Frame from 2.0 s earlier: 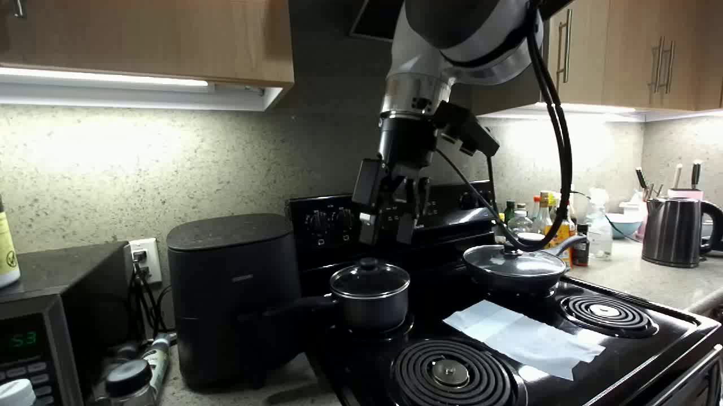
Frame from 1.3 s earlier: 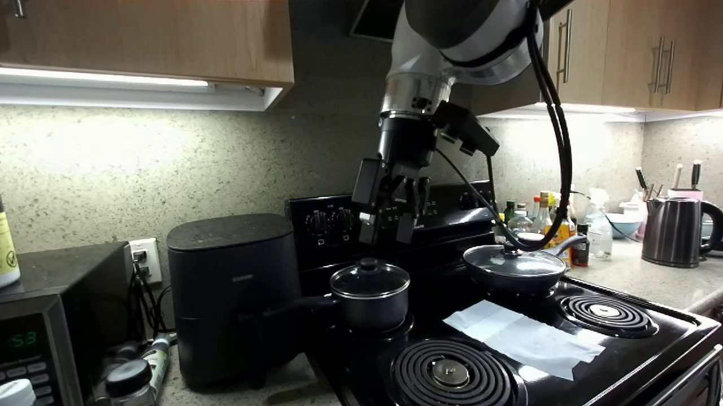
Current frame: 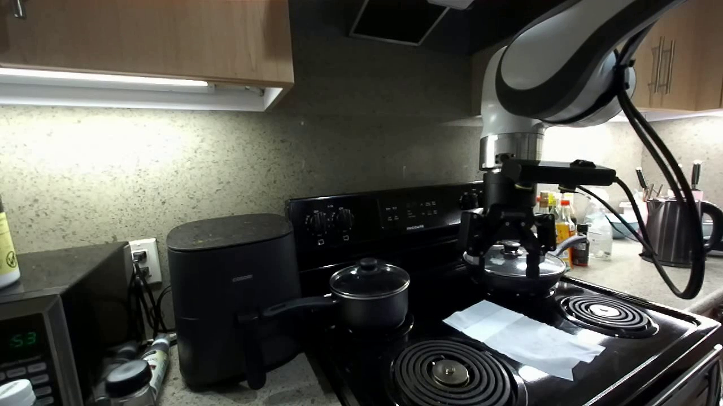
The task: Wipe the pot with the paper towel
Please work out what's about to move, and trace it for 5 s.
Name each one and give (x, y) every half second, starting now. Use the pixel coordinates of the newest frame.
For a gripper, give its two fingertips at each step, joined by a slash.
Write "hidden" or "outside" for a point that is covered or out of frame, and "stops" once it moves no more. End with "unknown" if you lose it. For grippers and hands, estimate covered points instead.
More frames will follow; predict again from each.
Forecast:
white paper towel: (524, 339) (524, 339) (524, 339) (524, 339) (524, 339) (525, 339) (525, 338) (520, 335) (518, 330) (525, 314) (531, 300)
gripper: (530, 279)/(480, 280) (531, 285)/(479, 287) (550, 302)/(497, 302) (578, 325)/(522, 325) (578, 340)/(524, 339) (569, 337)/(519, 333) (550, 331)/(509, 327) (533, 330)/(514, 327) (525, 329)/(522, 328) (526, 300)/(523, 300) (533, 279)/(530, 279)

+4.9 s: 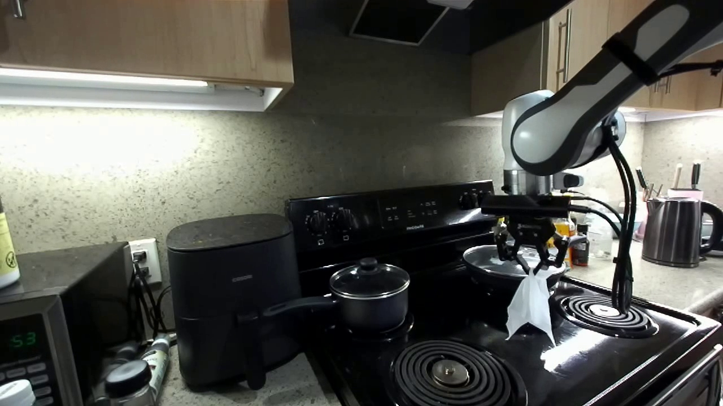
white paper towel: (531, 300) (529, 297) (527, 294) (531, 281) (546, 268) (547, 249) (540, 232) (540, 230) (548, 233) (569, 240) (568, 240)
gripper: (533, 279)/(530, 278) (515, 261)/(512, 261) (518, 262)/(515, 262) (531, 256)/(528, 255) (554, 239)/(551, 238) (548, 235)/(545, 234) (539, 210)/(537, 209) (536, 210)/(535, 210) (543, 214)/(542, 214) (566, 226)/(566, 225) (565, 224)/(564, 223)

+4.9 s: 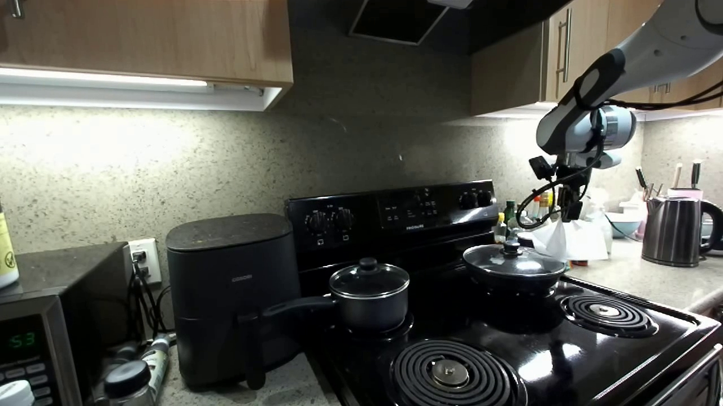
white paper towel: (569, 240) (563, 240) (560, 249) (558, 258) (572, 252) (587, 244) (596, 236) (579, 237) (561, 238) (551, 242) (550, 246)
gripper: (566, 225)/(565, 224) (560, 223)/(560, 222) (561, 243)/(561, 242) (566, 253)/(566, 252) (576, 246)/(576, 245) (591, 230)/(591, 229) (608, 216)/(609, 215) (577, 214)/(578, 213) (550, 218)/(550, 217) (550, 231)/(550, 230) (550, 239)/(550, 239)

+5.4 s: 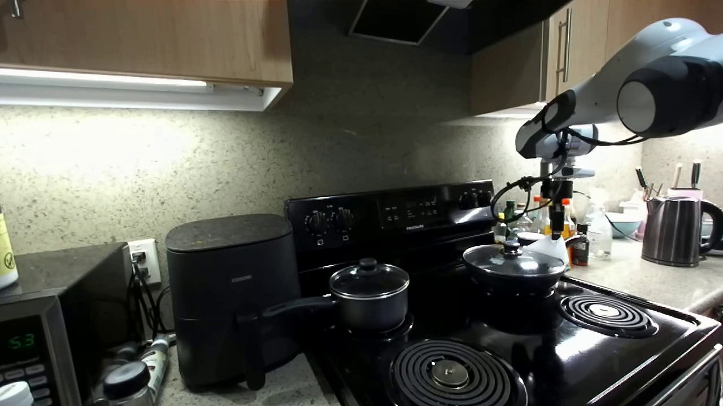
white paper towel: (549, 250) (550, 252) (549, 256) (553, 257) (564, 255) (579, 251) (581, 235) (569, 209) (563, 200) (556, 214) (546, 237)
gripper: (557, 243)/(557, 243) (557, 243)/(557, 243) (555, 254)/(555, 254) (561, 253)/(562, 253) (575, 247)/(576, 246) (592, 241)/(593, 240) (587, 228)/(588, 227) (573, 184)/(574, 183) (564, 181)/(564, 180) (554, 192)/(554, 191) (550, 221)/(549, 220)

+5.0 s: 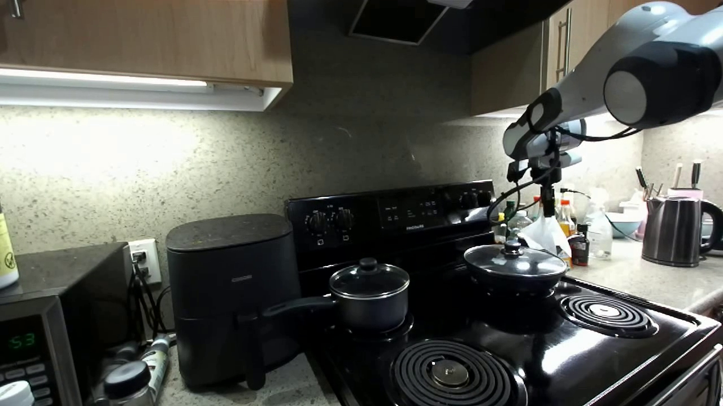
white paper towel: (546, 237) (547, 246) (548, 251) (548, 254) (547, 255) (537, 235) (529, 217) (523, 202) (543, 225) (557, 249) (557, 253)
gripper: (550, 221)/(549, 220) (551, 235)/(551, 234) (546, 241)/(546, 240) (547, 250)/(547, 249) (547, 251)/(546, 250) (539, 228)/(539, 227) (529, 184)/(529, 183) (523, 178)/(522, 177) (551, 205)/(550, 204) (565, 234)/(564, 233) (550, 236)/(549, 235)

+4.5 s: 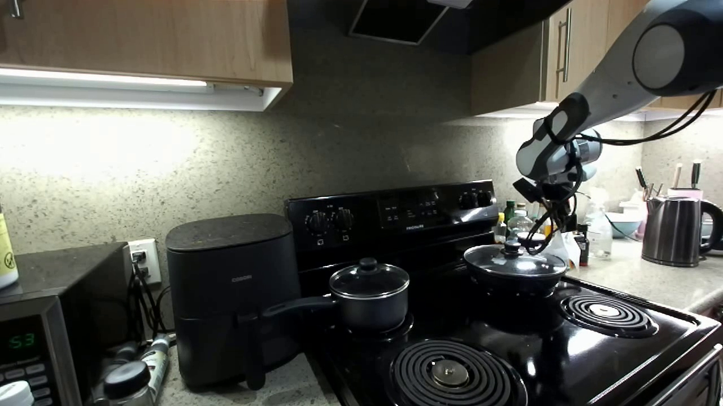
white paper towel: (558, 250) (556, 253) (555, 255) (554, 257) (555, 258) (546, 255) (543, 246) (537, 237) (530, 229) (523, 224) (513, 246)
gripper: (565, 235)/(564, 234) (549, 236)/(548, 235) (542, 245)/(541, 244) (550, 254)/(549, 254) (550, 254)/(549, 253) (541, 252)/(541, 251) (540, 236)/(539, 236) (536, 196)/(535, 195) (533, 187)/(532, 186) (524, 200)/(523, 199) (515, 233)/(514, 232)

